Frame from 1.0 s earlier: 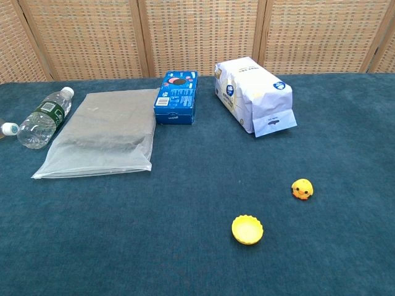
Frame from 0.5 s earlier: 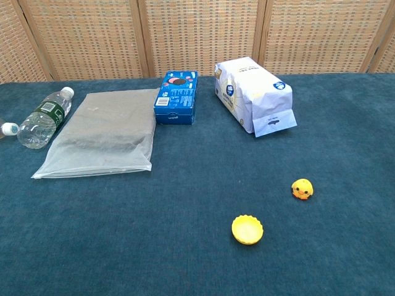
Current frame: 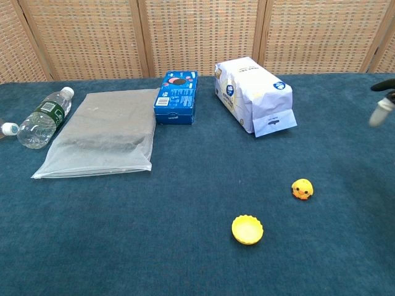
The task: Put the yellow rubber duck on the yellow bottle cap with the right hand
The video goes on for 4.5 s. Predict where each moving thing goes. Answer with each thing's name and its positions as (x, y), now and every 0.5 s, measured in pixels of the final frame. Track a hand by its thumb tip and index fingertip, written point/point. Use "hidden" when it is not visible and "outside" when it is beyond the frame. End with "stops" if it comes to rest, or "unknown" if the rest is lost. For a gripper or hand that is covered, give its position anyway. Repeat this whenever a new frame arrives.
yellow rubber duck: (302, 189) (302, 189) (302, 189) (302, 189) (294, 189) (274, 183) (248, 205) (241, 221) (246, 226) (247, 227)
right robot hand: (394, 157)/(373, 124) (326, 178)/(314, 154) (313, 195)/(303, 174) (310, 199)/(302, 179) (300, 197)/(298, 181) (283, 193)/(278, 173) (258, 214)/(252, 194) (252, 229)/(241, 205) (265, 228)/(232, 182) (291, 188)/(242, 117)

